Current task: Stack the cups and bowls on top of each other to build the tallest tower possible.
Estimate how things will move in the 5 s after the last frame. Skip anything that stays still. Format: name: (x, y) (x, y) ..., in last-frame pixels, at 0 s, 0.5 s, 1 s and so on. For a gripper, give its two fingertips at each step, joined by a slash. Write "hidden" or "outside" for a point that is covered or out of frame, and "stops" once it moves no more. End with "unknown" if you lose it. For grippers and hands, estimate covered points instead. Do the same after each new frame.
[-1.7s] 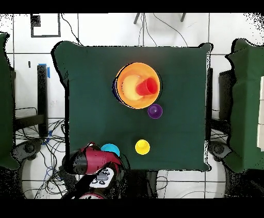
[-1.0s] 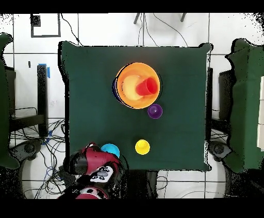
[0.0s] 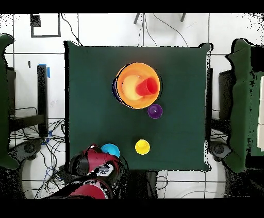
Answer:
light blue bowl: (110, 153) (110, 152) (111, 153) (110, 152) (106, 151) (98, 150) (91, 156) (90, 150) (104, 128) (125, 110) hidden
gripper: (101, 147)/(107, 152) (100, 145)/(105, 150) (103, 148)/(103, 148) (103, 148)/(103, 148) (98, 144)/(98, 144) (90, 144)/(90, 144) (80, 151)/(80, 151) (76, 141)/(76, 141) (92, 118)/(92, 118) (116, 102)/(116, 102) (120, 99)/(120, 99)

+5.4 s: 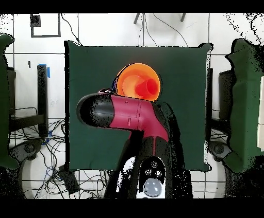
gripper: (118, 100)/(118, 100) (119, 95)/(119, 95) (122, 86)/(122, 86) (124, 80)/(124, 80) (123, 73)/(123, 73) (124, 70)/(124, 70) (127, 67)/(127, 67) (129, 65)/(129, 65) stops

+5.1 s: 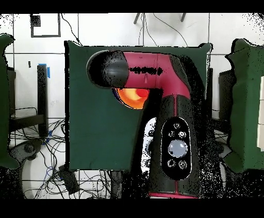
gripper: (129, 63)/(129, 63) (130, 58)/(130, 58) (126, 54)/(133, 61) (125, 54)/(134, 61) (125, 54)/(134, 61) (130, 56)/(138, 64) (140, 54)/(148, 62) (131, 57)/(140, 65) (124, 64)/(132, 71) (115, 71)/(124, 77) (108, 74)/(117, 80)

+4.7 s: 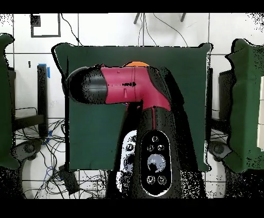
light blue bowl: hidden (141, 77) (141, 77) (141, 79) (140, 85) stops
large orange bowl: (137, 84) (137, 84) (137, 84) (137, 85) (136, 92) stops
red cup: hidden hidden (147, 89) (147, 90) (142, 100) (141, 103) (143, 101) (143, 101) hidden hidden hidden
gripper: (112, 72)/(121, 78) (107, 75)/(116, 81) (111, 79)/(119, 84) (111, 87)/(119, 92) (106, 96)/(114, 101) (104, 98)/(112, 104) (105, 104)/(114, 110) (108, 100)/(116, 106) (118, 92)/(126, 99) (121, 87)/(129, 95) (120, 85)/(128, 92)

